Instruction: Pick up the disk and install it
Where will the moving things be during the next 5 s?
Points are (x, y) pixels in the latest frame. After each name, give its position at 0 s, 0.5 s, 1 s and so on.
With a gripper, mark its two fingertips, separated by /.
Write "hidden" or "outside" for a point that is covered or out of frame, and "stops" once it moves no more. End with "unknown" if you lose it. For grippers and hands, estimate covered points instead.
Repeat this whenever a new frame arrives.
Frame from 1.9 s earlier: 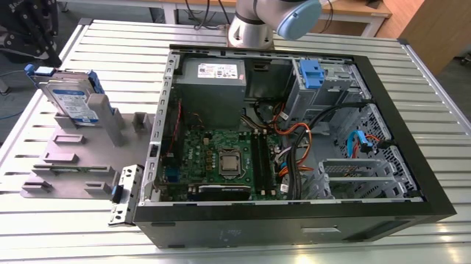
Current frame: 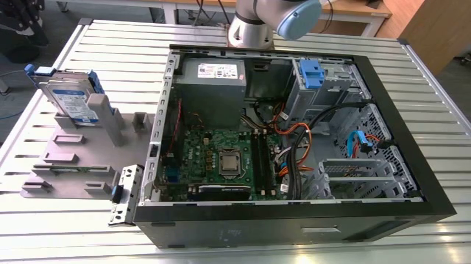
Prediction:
black robot gripper: (44, 46)/(40, 28) (43, 45)/(40, 26) (43, 45)/(40, 26) (43, 45)/(40, 26) (44, 46)/(40, 27) (45, 47)/(41, 28) (44, 48)/(43, 29) (40, 51)/(46, 31) (37, 54)/(49, 34) (36, 56)/(52, 36) (36, 58)/(54, 38)

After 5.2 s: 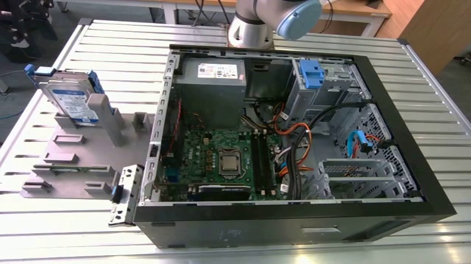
black robot gripper: (37, 59)/(54, 39) (39, 64)/(56, 45) (41, 67)/(58, 48) (42, 69)/(60, 50) (43, 71)/(61, 51) (45, 73)/(62, 53) (46, 74)/(63, 55) (48, 76)/(64, 56) (50, 78)/(65, 58) (52, 79)/(66, 60) (54, 81)/(67, 62)

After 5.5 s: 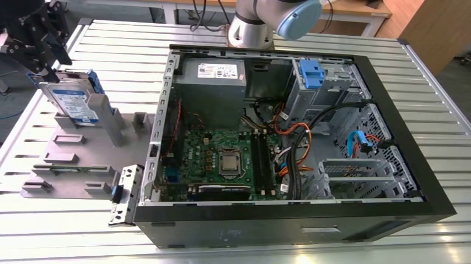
black robot gripper: (56, 82)/(68, 64) (57, 83)/(70, 65) (58, 84)/(71, 67) (60, 86)/(72, 69) (63, 89)/(74, 71) (64, 91)/(75, 73) (65, 92)/(76, 75) stops

